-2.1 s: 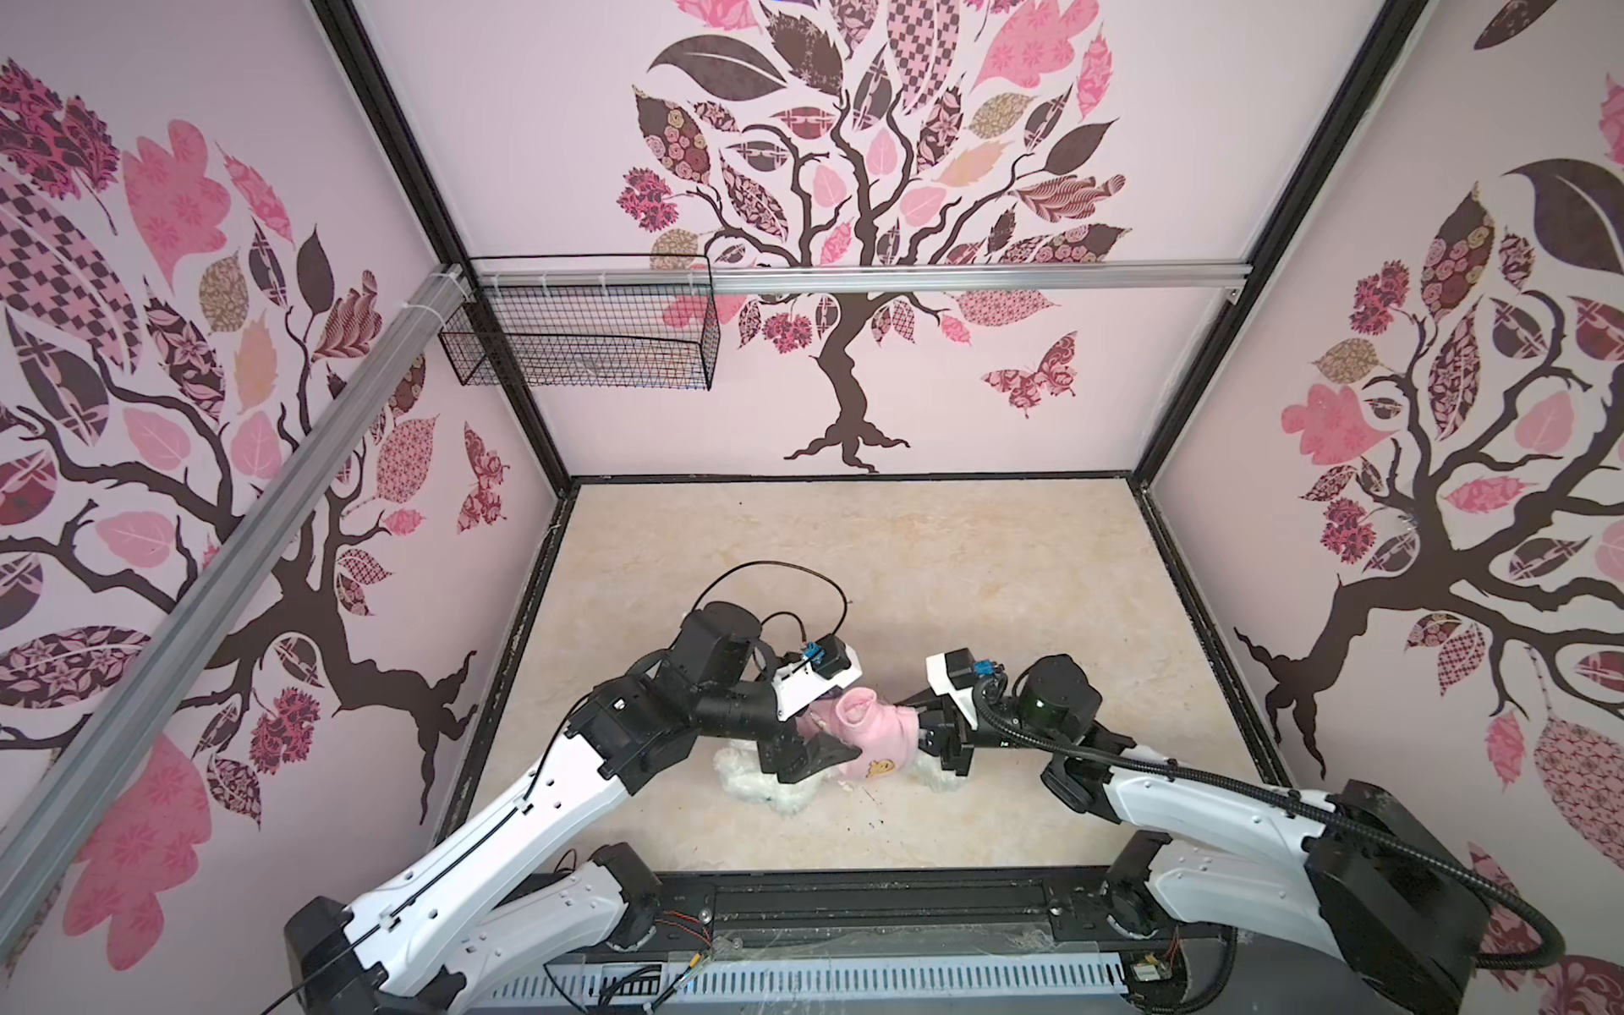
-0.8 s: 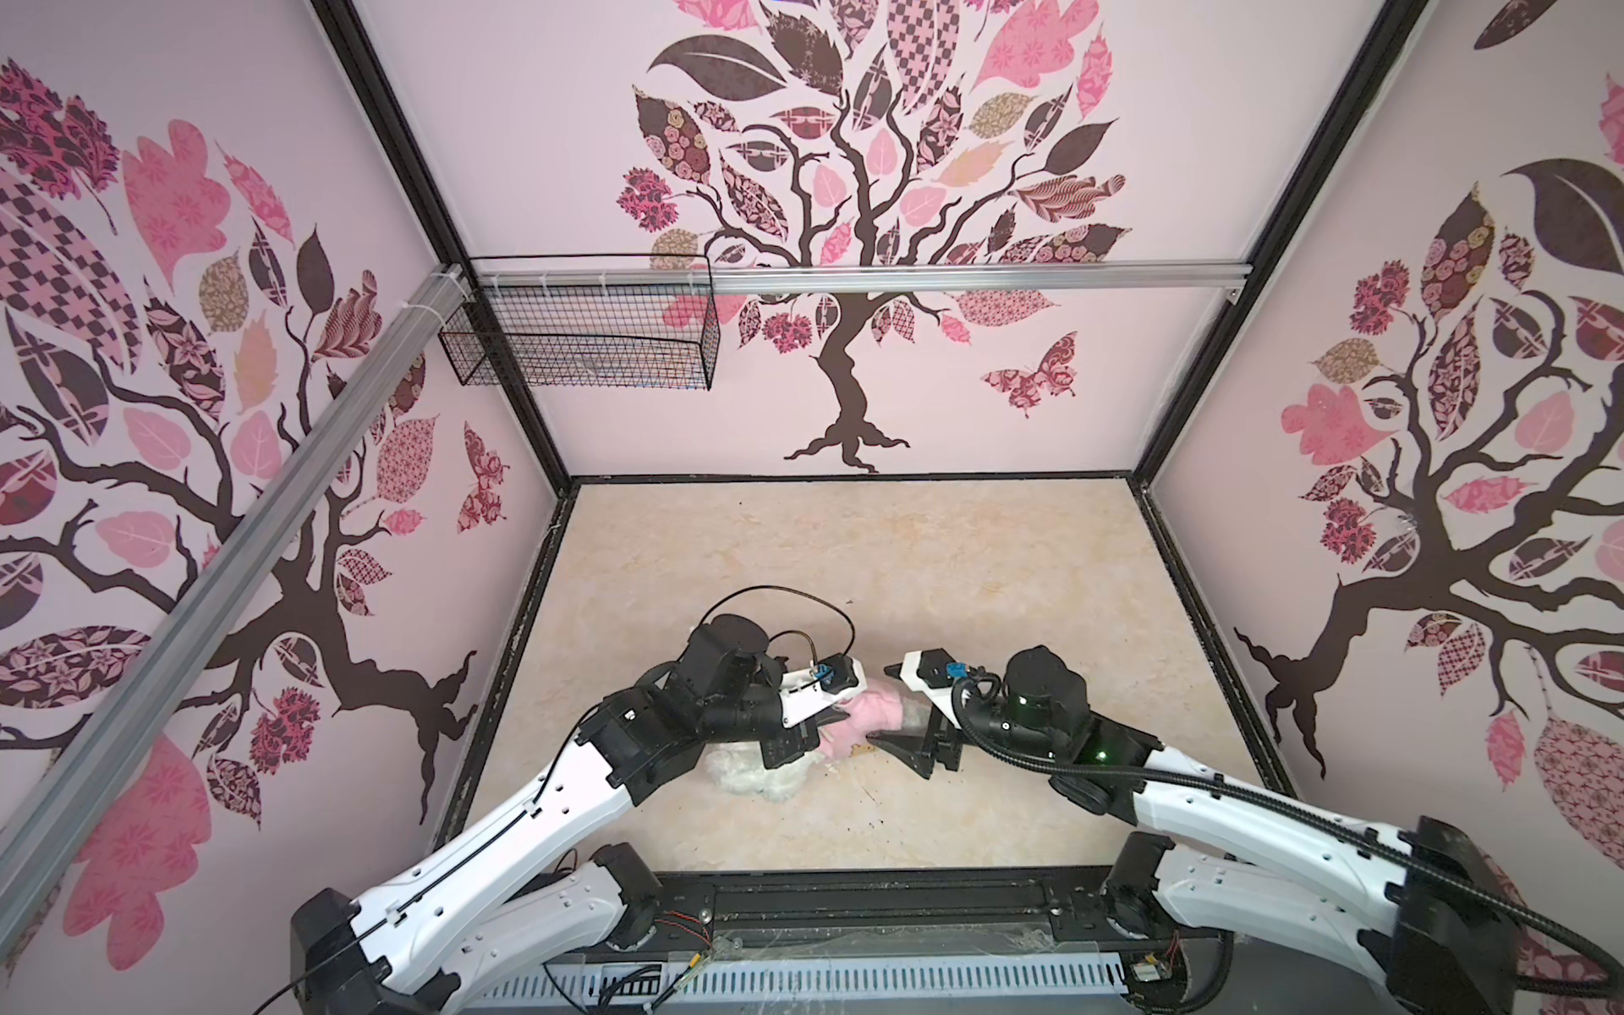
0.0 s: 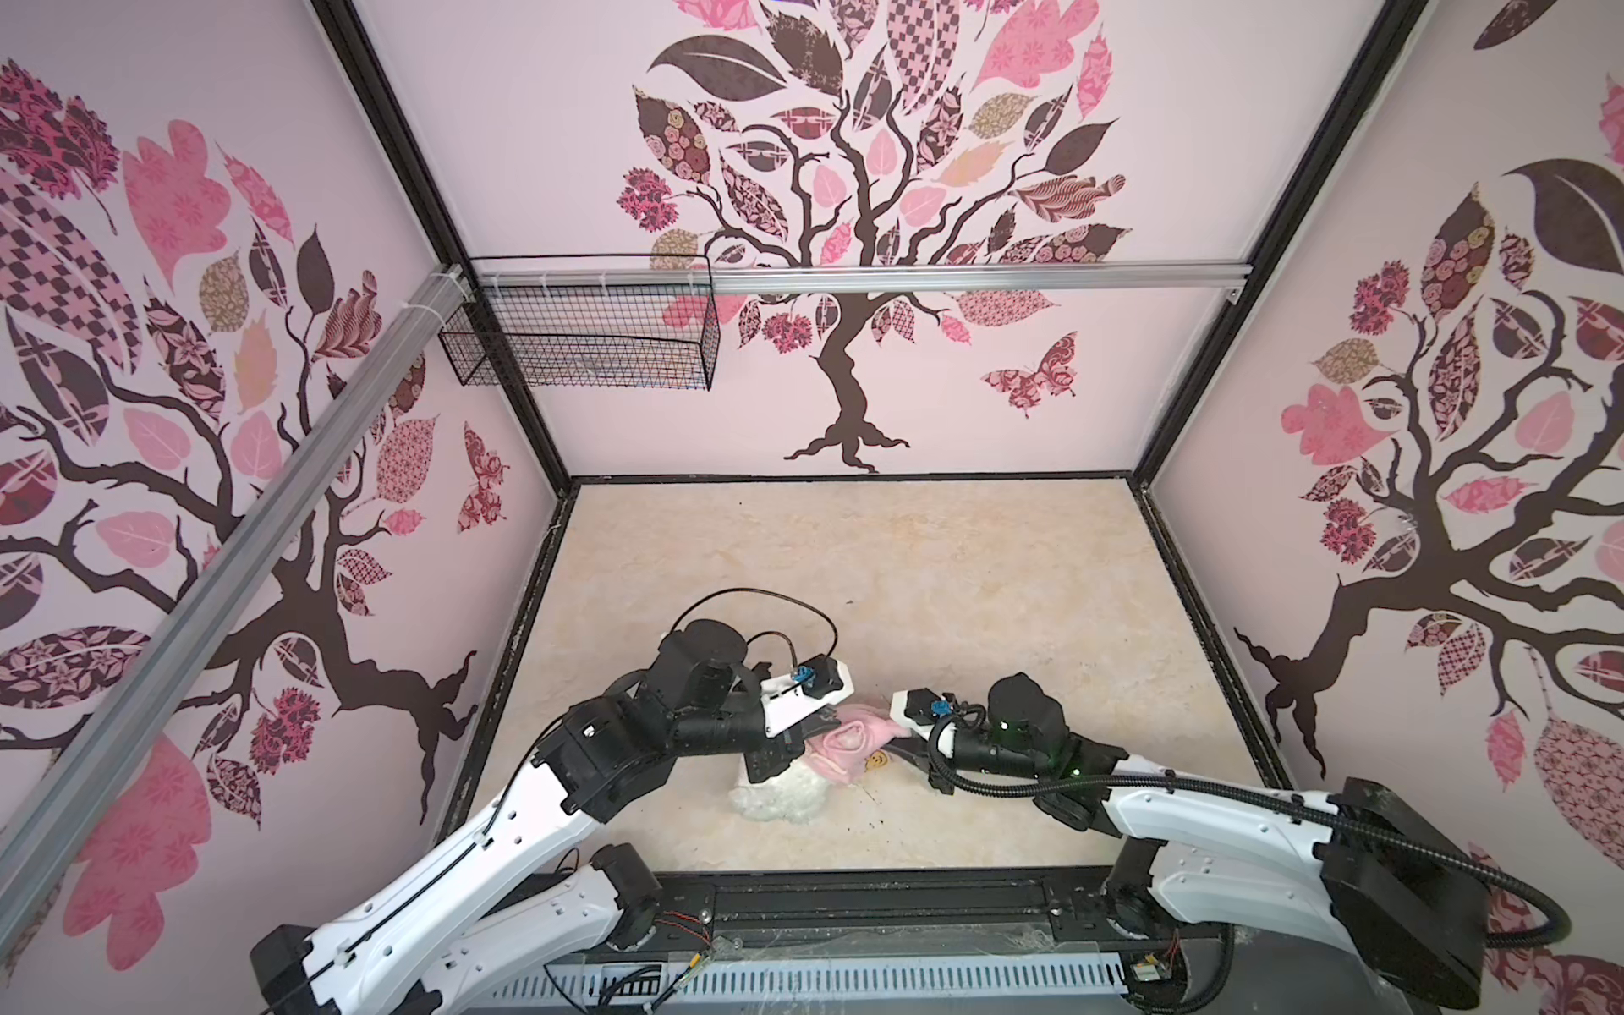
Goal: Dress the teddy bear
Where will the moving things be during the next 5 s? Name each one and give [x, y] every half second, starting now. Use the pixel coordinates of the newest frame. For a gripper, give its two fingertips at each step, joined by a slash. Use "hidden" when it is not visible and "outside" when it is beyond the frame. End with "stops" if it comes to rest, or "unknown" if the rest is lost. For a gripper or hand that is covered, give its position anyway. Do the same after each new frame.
small pink hoodie: [853, 741] [854, 743] [855, 743] [855, 743] [855, 741] [869, 707] [865, 720] [858, 742] stops
robot's left gripper: [836, 717]/[838, 725] [847, 734]/[847, 736] [852, 733]/[853, 747] [866, 726]/[868, 753] [868, 732]/[869, 735] [853, 682]/[854, 684] [837, 666]/[838, 667] [840, 688]/[850, 714] [858, 690]/[870, 726] [872, 713]/[877, 729] [874, 665]/[882, 683]
robot's right gripper: [871, 742]/[874, 730] [870, 742]/[873, 731] [869, 741]/[872, 730] [865, 734]/[868, 724] [864, 734]/[867, 725] [886, 707]/[888, 701] [884, 699]/[886, 693] [877, 737]/[878, 730] stops

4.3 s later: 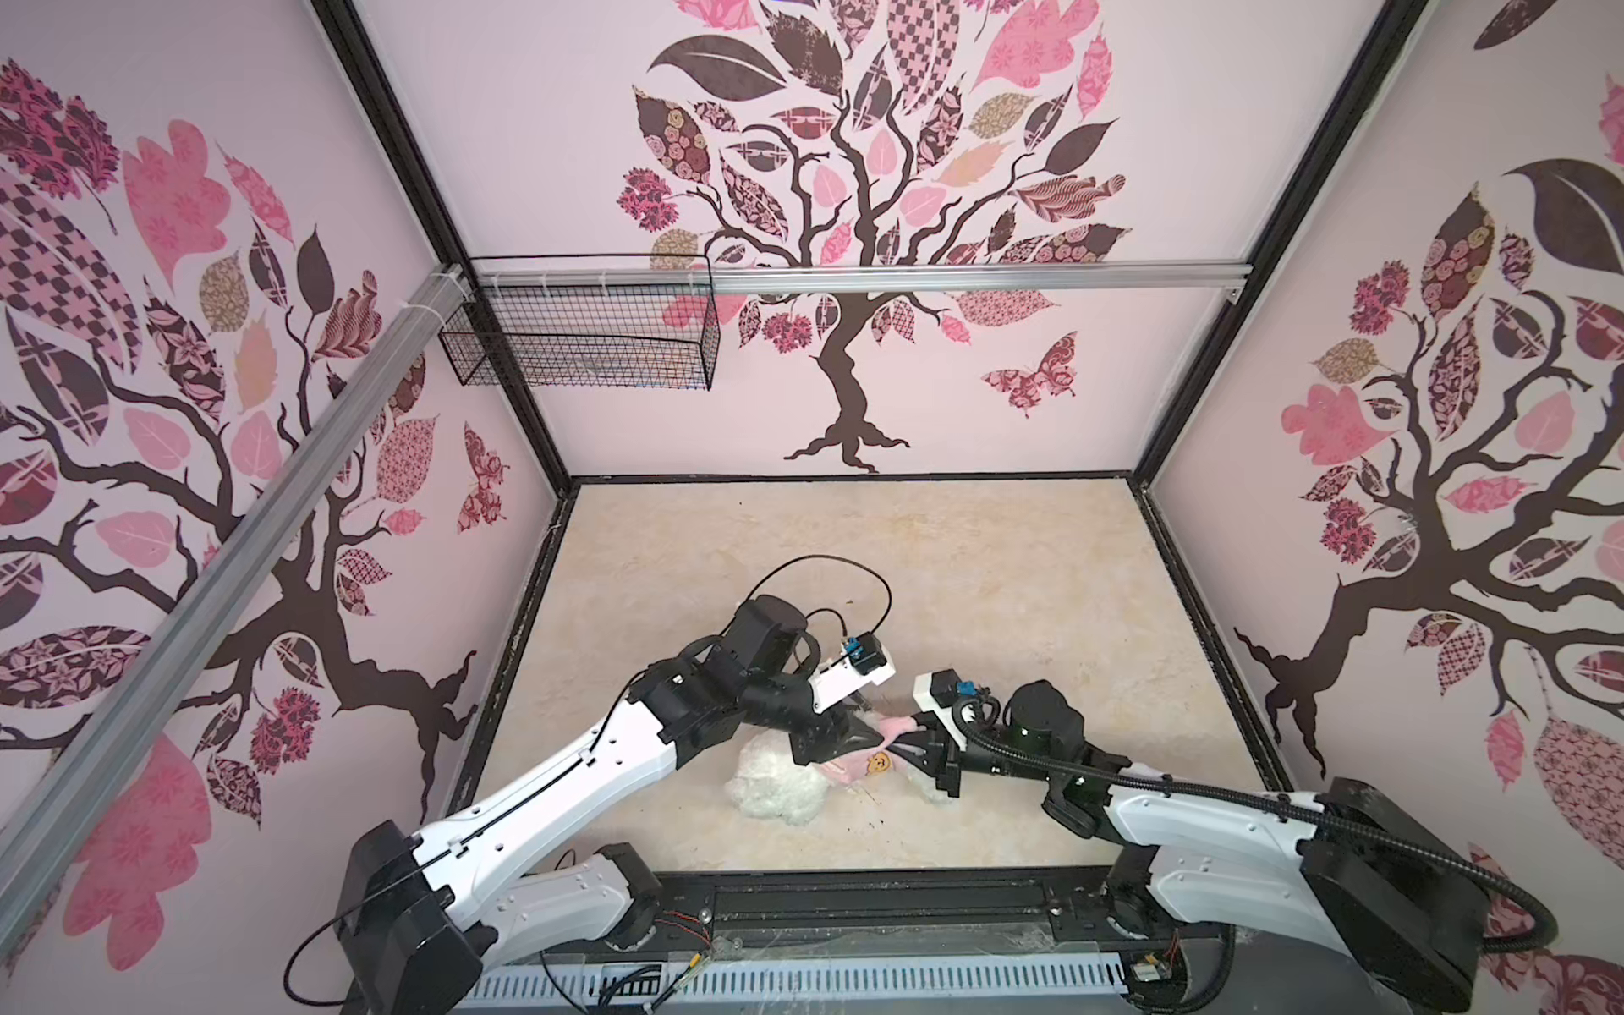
small pink hoodie: [863, 746] [864, 745] [866, 744] [868, 743] [867, 742] [864, 733] [861, 712] stops
robot's left gripper: [870, 710]/[879, 739] [877, 682]/[878, 683] [876, 703]/[888, 733] [879, 713]/[886, 729] [881, 711]/[888, 725] [873, 675]/[874, 676] [856, 663]/[857, 664] [868, 680]/[870, 681] [873, 679]/[874, 679] [868, 674]/[869, 674] [846, 647]/[864, 650]
robot's right gripper: [877, 739]/[879, 732] [881, 735]/[883, 728] [883, 734]/[885, 727] [883, 735]/[885, 729] [883, 735]/[885, 729] [885, 722]/[887, 716] [877, 713]/[894, 688] [877, 725]/[901, 677] [849, 720]/[869, 681] [846, 716]/[861, 693] [845, 693]/[863, 675]

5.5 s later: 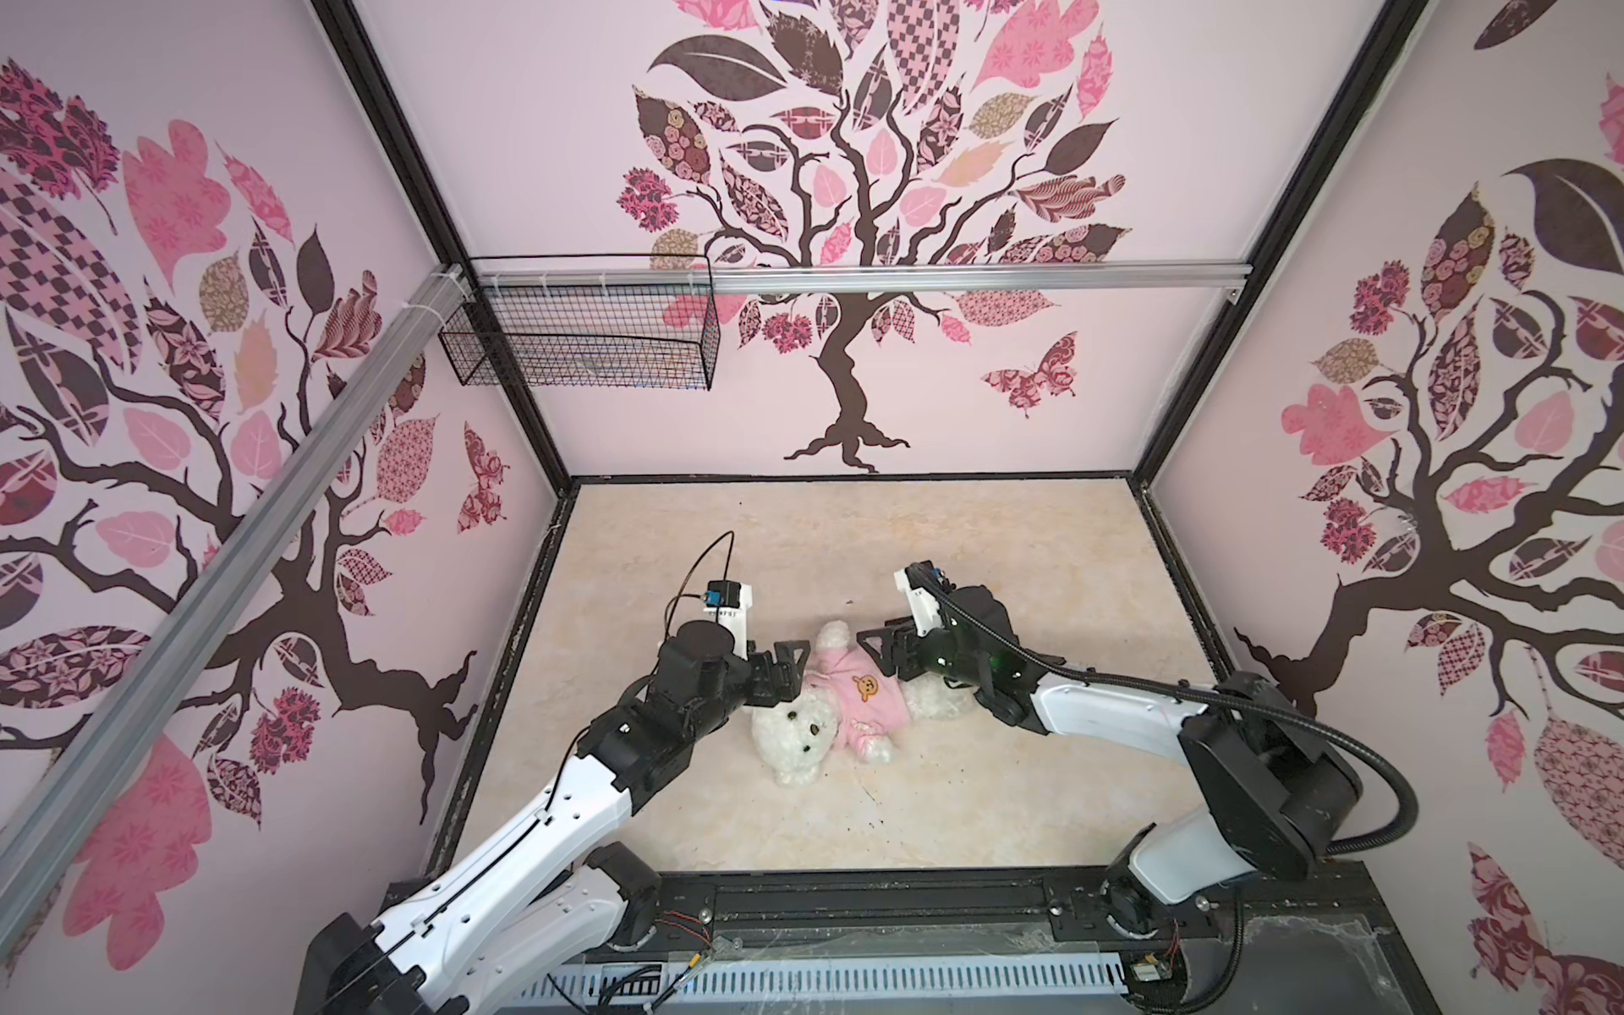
white teddy bear: [850, 705] [863, 708] [865, 703] stops
small pink hoodie: [855, 695] [863, 700] [868, 698] [875, 690] [882, 694] [887, 695] [888, 695] [887, 689] [888, 693] [873, 695] [870, 698]
robot's left gripper: [757, 645]/[808, 647] [749, 727]/[803, 720] [784, 710]/[801, 704] [792, 667]/[797, 666] [766, 662]/[802, 659] [852, 704]/[868, 709] [860, 698]/[871, 701] [866, 687]/[868, 688] [866, 690]/[867, 690] [838, 688]/[839, 689] [814, 671]/[851, 685]
robot's right gripper: [856, 638]/[883, 627] [894, 710]/[913, 698] [899, 724]/[901, 724] [899, 728]/[900, 728] [911, 726]/[913, 725] [909, 729]/[911, 729] [909, 729]/[911, 728] [927, 719]/[952, 709] [942, 736]/[955, 733] [944, 731]/[946, 730] [932, 728]/[956, 721]

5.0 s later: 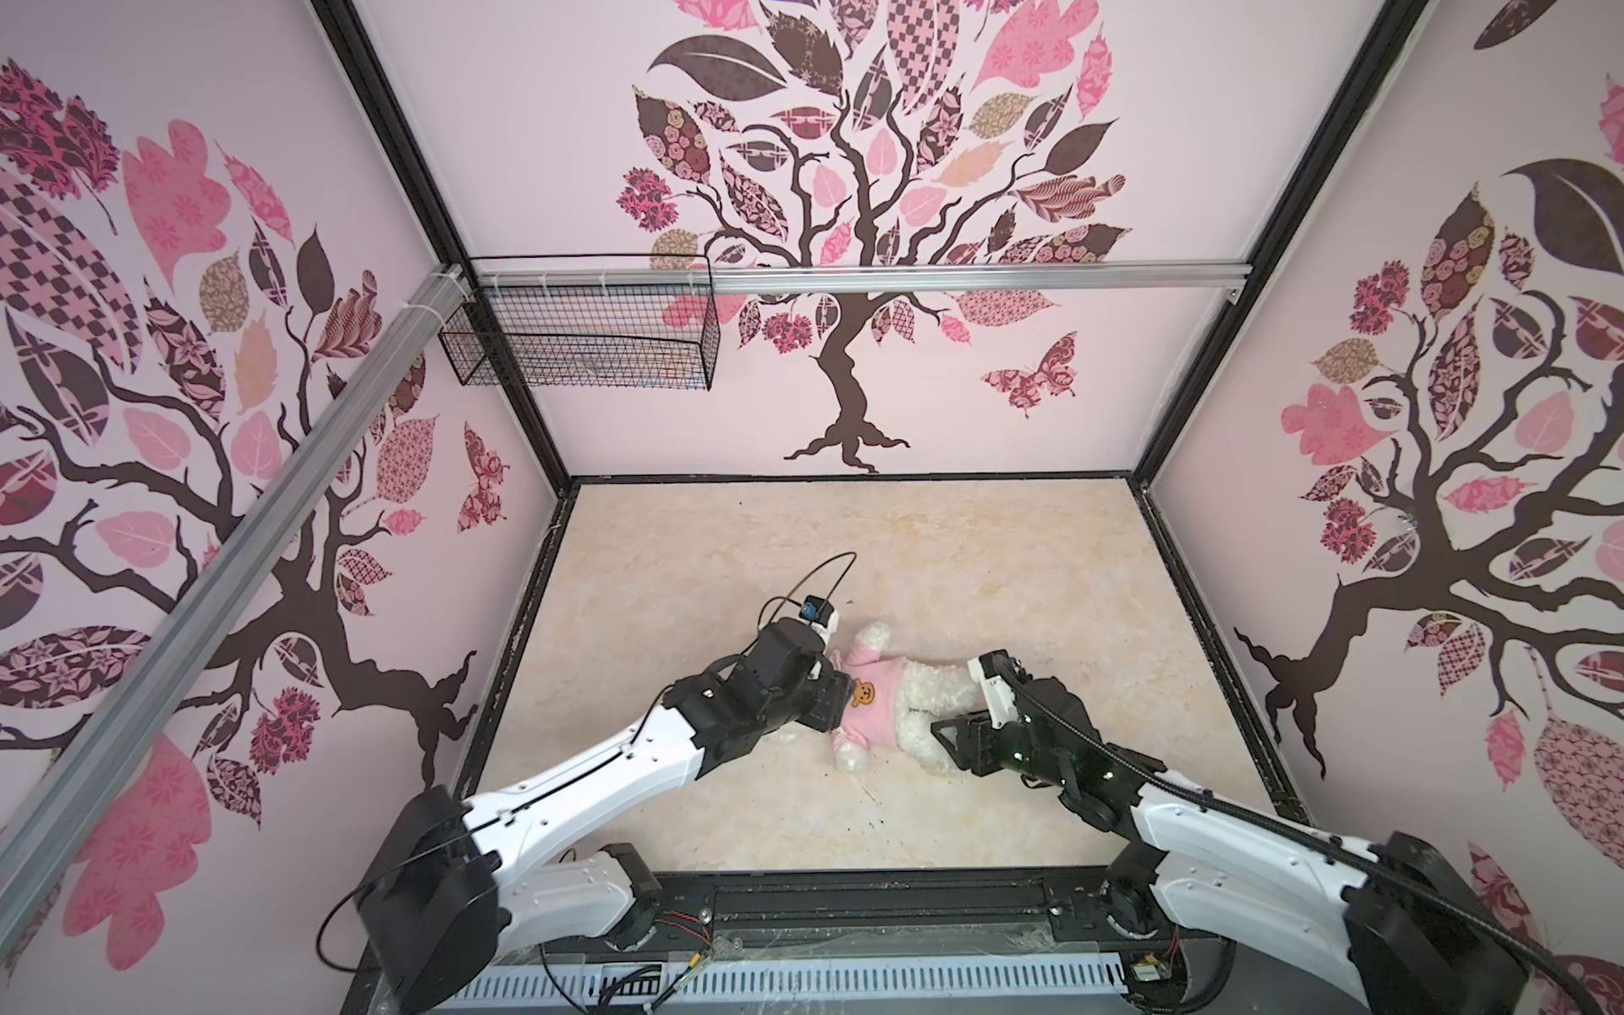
white teddy bear: [875, 698] [868, 700] [858, 687] [842, 671] [832, 696] [830, 719] [830, 721] [838, 717] stops
small pink hoodie: [870, 698] [863, 701] [857, 683] [844, 662] [836, 689] [833, 717] [834, 721] [841, 715] [851, 715] [854, 711] [847, 701]
robot's left gripper: [814, 671]/[851, 685] [750, 661]/[797, 660] [769, 705]/[812, 699] [697, 640]/[743, 624] [710, 653]/[755, 643] [768, 671]/[803, 671] [785, 695]/[816, 699] [789, 689]/[791, 689] [786, 686]/[787, 686] [747, 667]/[796, 665] [717, 653]/[774, 653]
robot's right gripper: [932, 728]/[956, 721] [890, 648]/[936, 627] [868, 694]/[886, 685] [853, 616]/[863, 601] [847, 745]/[861, 700] [890, 727]/[908, 708] [870, 734]/[885, 730] [885, 720]/[887, 720] [909, 725]/[909, 725] [902, 711]/[931, 691] [868, 755]/[895, 697]

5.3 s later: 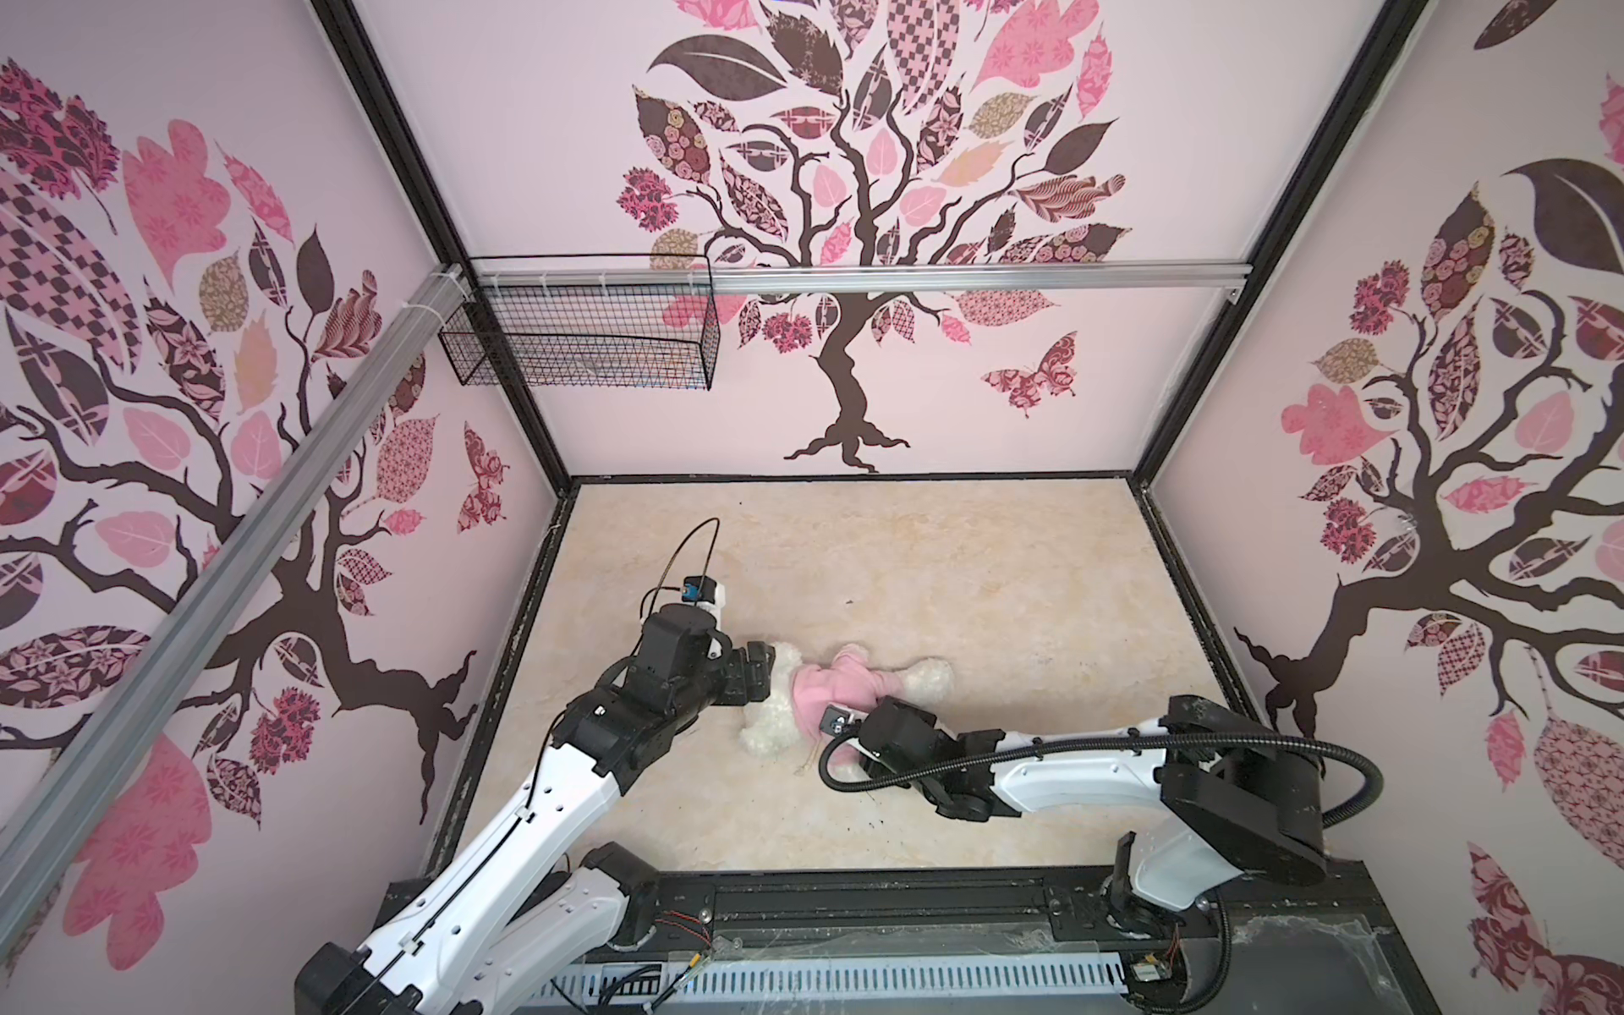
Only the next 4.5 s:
white teddy bear: [840, 705] [856, 671] [864, 667] [878, 665] stops
small pink hoodie: [843, 695] [862, 659] [866, 656] stops
robot's left gripper: [714, 653]/[771, 653] [696, 642]/[756, 641] [759, 652]/[811, 655] [760, 654]/[813, 656] [743, 640]/[798, 641] [718, 635]/[773, 627] [635, 610]/[700, 593] [603, 623]/[668, 614] [620, 625]/[679, 617] [624, 615]/[683, 609]
robot's right gripper: [867, 736]/[880, 702] [888, 652]/[891, 650] [891, 673]/[896, 690] [954, 641]/[979, 653] [908, 649]/[936, 645] [930, 640]/[968, 636] [992, 587]/[1058, 582] [1040, 629]/[1105, 631] [1032, 613]/[1093, 616] [1031, 606]/[1092, 609]

